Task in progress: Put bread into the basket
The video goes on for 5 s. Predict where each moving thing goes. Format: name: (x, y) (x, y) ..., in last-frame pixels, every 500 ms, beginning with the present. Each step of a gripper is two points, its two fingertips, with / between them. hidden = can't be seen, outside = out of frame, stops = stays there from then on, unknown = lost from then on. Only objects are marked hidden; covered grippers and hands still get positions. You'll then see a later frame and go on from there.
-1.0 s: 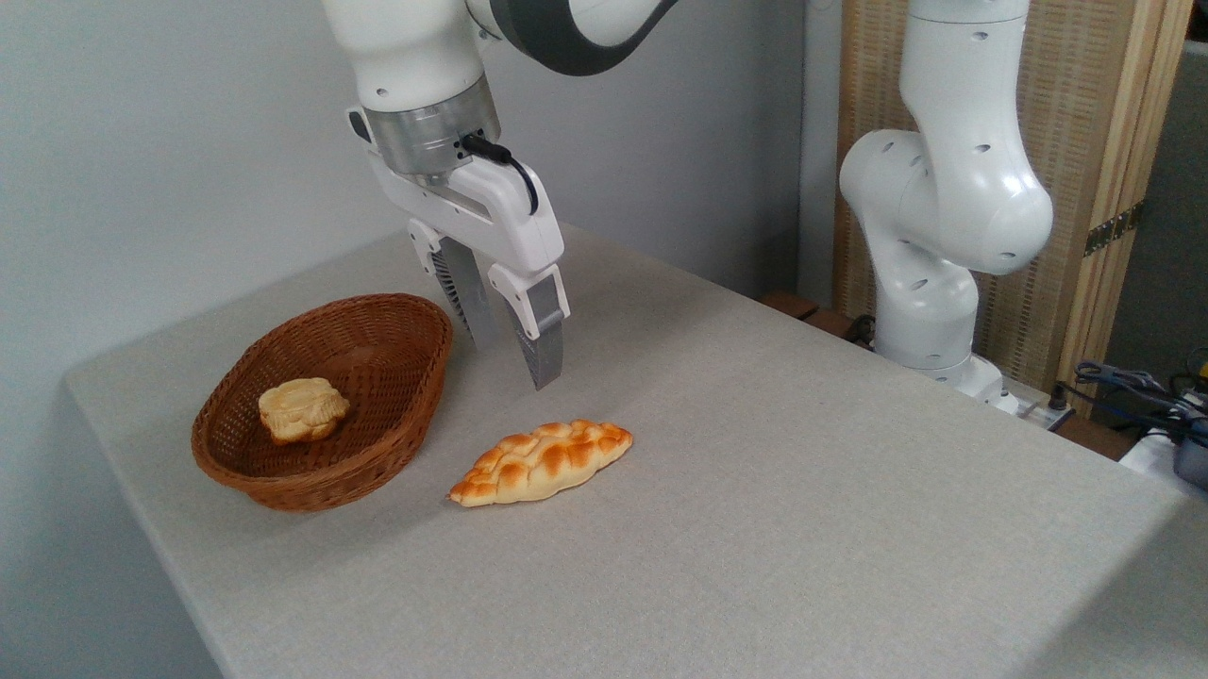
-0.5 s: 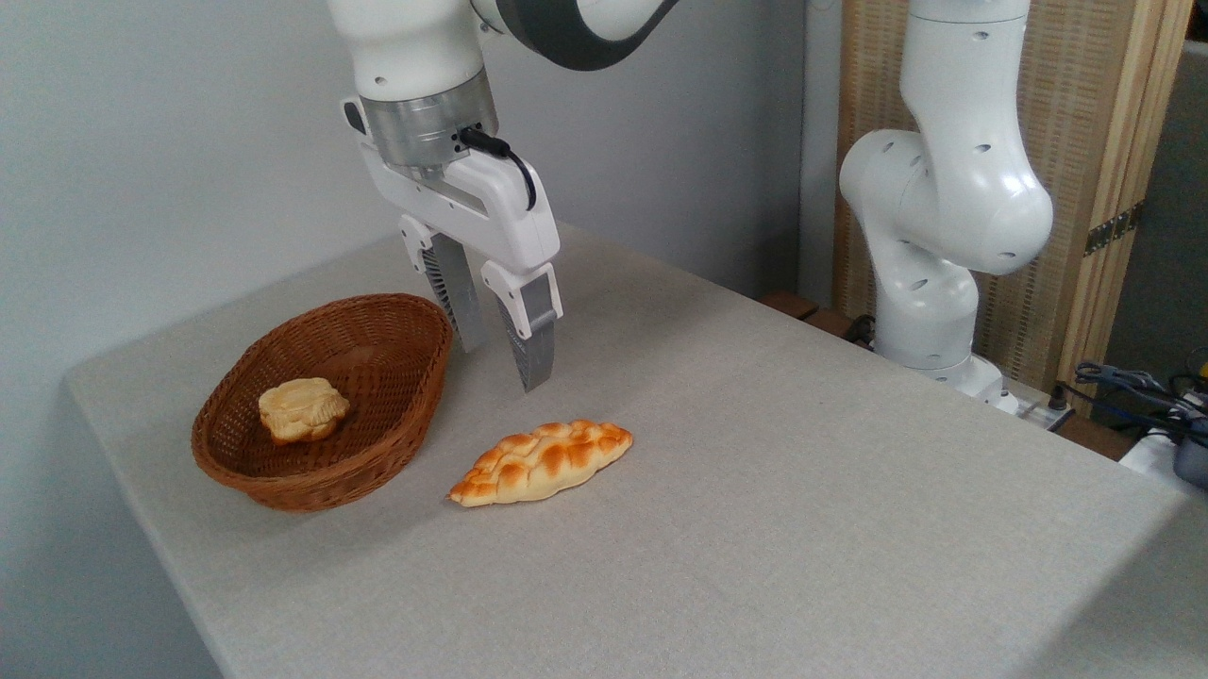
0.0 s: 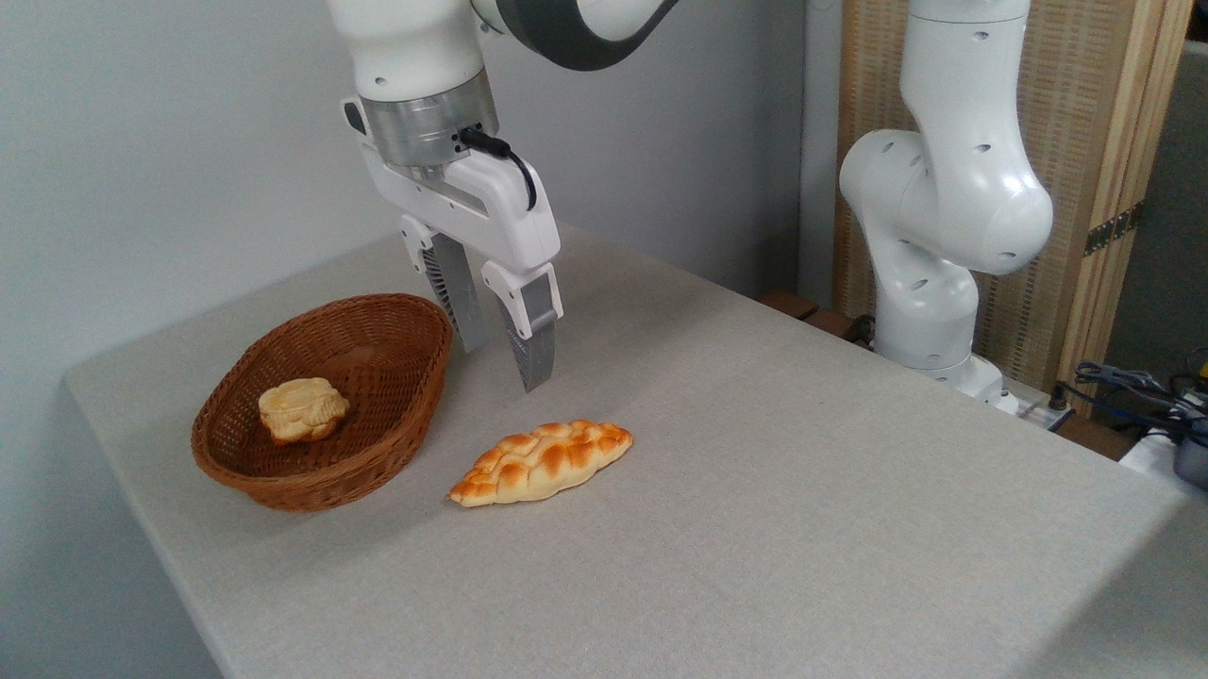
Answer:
long braided bread: (542, 464) (542, 464) (542, 464) (542, 464) (542, 464) (542, 464) (541, 462) (539, 459) (532, 448) (523, 432) (419, 377)
robot gripper: (472, 349)/(536, 387) (472, 351)/(536, 387) (472, 351)/(536, 388) (472, 351)/(536, 389) (480, 360)/(541, 399) (509, 406)/(556, 454) (524, 433)/(560, 478) (529, 447)/(556, 483) (524, 440)/(548, 472) (513, 419)/(536, 451) (405, 364)/(441, 392)

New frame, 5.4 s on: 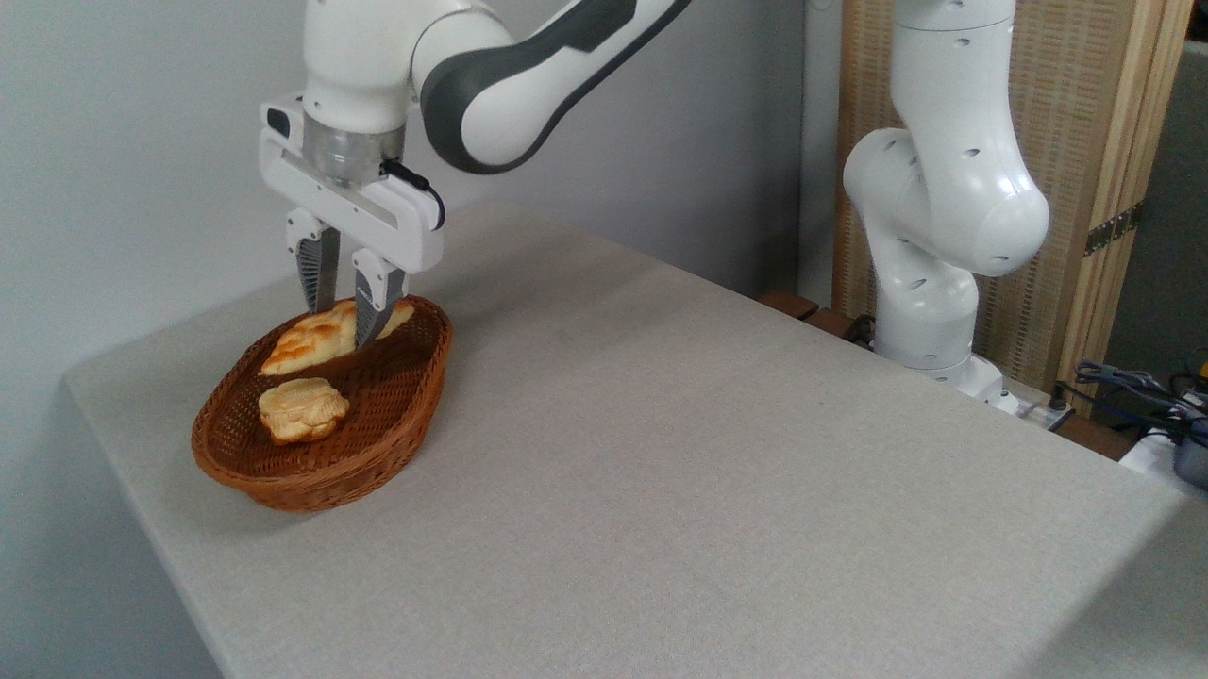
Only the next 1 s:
long braided bread: (336, 334) (351, 355) (367, 377)
robot gripper: (319, 321)/(364, 345) (323, 342)/(375, 367) (328, 364)/(387, 390)

